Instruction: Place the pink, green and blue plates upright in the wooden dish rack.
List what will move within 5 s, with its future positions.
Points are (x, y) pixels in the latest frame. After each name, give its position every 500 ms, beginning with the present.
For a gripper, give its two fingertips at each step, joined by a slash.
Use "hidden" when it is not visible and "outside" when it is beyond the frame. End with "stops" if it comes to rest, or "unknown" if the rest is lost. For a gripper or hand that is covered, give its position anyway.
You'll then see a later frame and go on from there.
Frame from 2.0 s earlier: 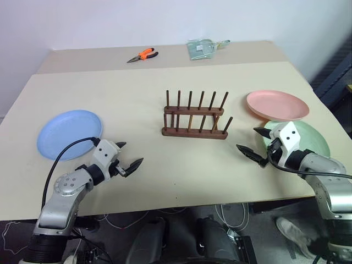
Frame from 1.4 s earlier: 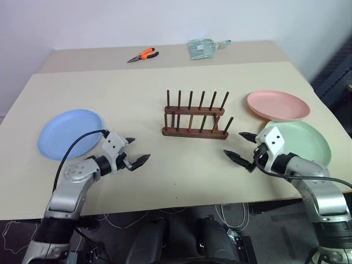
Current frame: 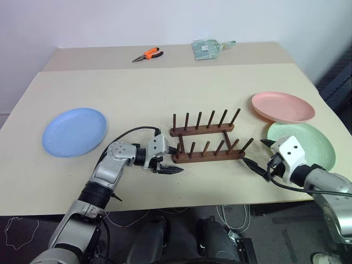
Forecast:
wooden dish rack: (208, 140) (206, 140) (208, 136) (202, 121) (200, 119) (199, 118) (197, 118) (202, 118) stops
pink plate: (284, 108) (281, 107) (284, 108) (282, 107) (284, 103) (287, 98) (283, 74) (233, 69) (238, 75) (237, 99) (237, 99)
left gripper: (181, 151)/(184, 170) (166, 159)/(169, 171) (187, 163)/(189, 167) (183, 142)/(186, 146) (187, 145)/(189, 149) (191, 147)/(193, 151) (188, 148)/(191, 152) (179, 142)/(181, 146) (179, 144)/(181, 147) stops
right gripper: (260, 140)/(241, 157) (251, 159)/(244, 167) (234, 155)/(231, 157) (235, 134)/(233, 137) (258, 126)/(256, 129) (280, 117)/(279, 121) (281, 101)/(278, 103) (235, 96)/(232, 101) (239, 96)/(235, 101) (250, 102)/(237, 119) (278, 132)/(263, 146)

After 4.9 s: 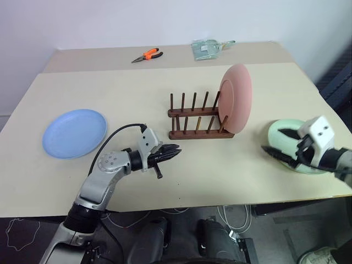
wooden dish rack: (202, 119) (202, 119) (202, 119) (200, 119) (197, 119) (196, 119) (196, 120) (195, 120) (195, 120) (195, 120) (192, 120)
pink plate: (237, 99) (237, 99) (237, 99) (234, 98) (231, 98) (230, 98) (229, 98) (228, 98) (228, 98) (228, 98) (225, 98)
green plate: (301, 146) (304, 142) (304, 65) (245, 49) (204, 84) (202, 96) (202, 98) (201, 100) (201, 100) (201, 100) (198, 99)
blue plate: (75, 133) (75, 133) (75, 133) (73, 134) (70, 136) (69, 137) (68, 137) (68, 137) (68, 136) (102, 78) (131, 67)
left gripper: (179, 146)/(182, 150) (182, 147)/(184, 151) (176, 140)/(178, 144) (163, 135)/(165, 138) (159, 135)/(162, 138) (135, 134)/(140, 138) (74, 131)/(84, 136) (18, 142)/(34, 140) (40, 153)/(47, 152) (67, 78)/(70, 78) (86, 58)/(92, 55)
right gripper: (278, 130)/(261, 146) (277, 139)/(270, 146) (293, 59)/(287, 61) (249, 33)/(243, 34) (207, 64)/(203, 64) (193, 75)/(188, 81) (166, 90)/(162, 113) (147, 111)/(145, 145) (149, 113)/(146, 146) (150, 99)/(147, 131) (142, 86)/(144, 107)

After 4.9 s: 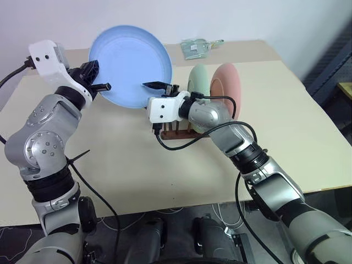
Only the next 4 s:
blue plate: (130, 67) (131, 70) (162, 28) (165, 50) (168, 72) (170, 89) (171, 94) (172, 100) (173, 102)
left gripper: (95, 62)/(97, 61) (51, 45)/(72, 34) (95, 120)/(117, 126) (110, 124)/(129, 132) (124, 128)/(142, 137) (133, 130)/(149, 141) (128, 129)/(144, 140) (123, 127)/(139, 139) (121, 127)/(137, 138)
right gripper: (142, 84)/(145, 108) (140, 98)/(143, 103) (166, 61)/(158, 63) (167, 74)/(160, 75) (168, 86)/(162, 87) (178, 94)/(170, 95) (227, 83)/(210, 92) (276, 72)/(250, 88) (293, 90)/(266, 108)

